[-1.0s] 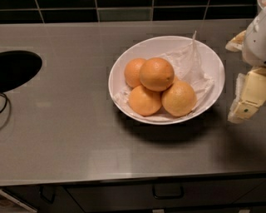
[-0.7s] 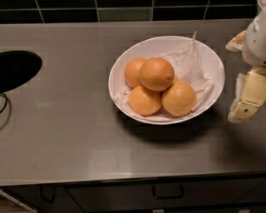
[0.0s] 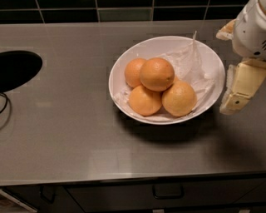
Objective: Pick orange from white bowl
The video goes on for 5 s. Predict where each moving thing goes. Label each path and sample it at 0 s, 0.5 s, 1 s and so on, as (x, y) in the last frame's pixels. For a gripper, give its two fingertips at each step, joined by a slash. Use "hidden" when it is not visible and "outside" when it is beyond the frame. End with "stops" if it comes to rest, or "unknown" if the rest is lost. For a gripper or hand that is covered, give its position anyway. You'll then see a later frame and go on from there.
robot gripper: (225, 111)/(218, 36) (216, 101)/(212, 23) (203, 82)/(205, 1) (187, 80)/(189, 10) (180, 78)/(183, 12) (177, 83)/(181, 18) (172, 88)/(175, 26) (165, 93)/(169, 34) (156, 95)/(160, 41) (154, 97)/(158, 47) (153, 98)/(158, 51)

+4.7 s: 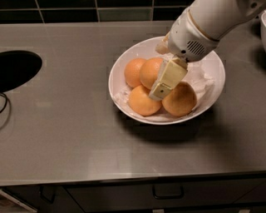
orange: (157, 74) (157, 74) (157, 74) (157, 74) (157, 74) (157, 74) (157, 74) (157, 74) (157, 74) (158, 71) (161, 64)
robot gripper: (153, 97)/(158, 50) (153, 99)/(158, 51) (153, 100)/(159, 53) (152, 101)/(159, 54) (151, 100)/(159, 54) (149, 100)/(159, 54) (149, 98)/(158, 56) (149, 94)/(156, 59) (149, 91)/(155, 62) (150, 89)/(157, 59) (153, 84)/(162, 50)

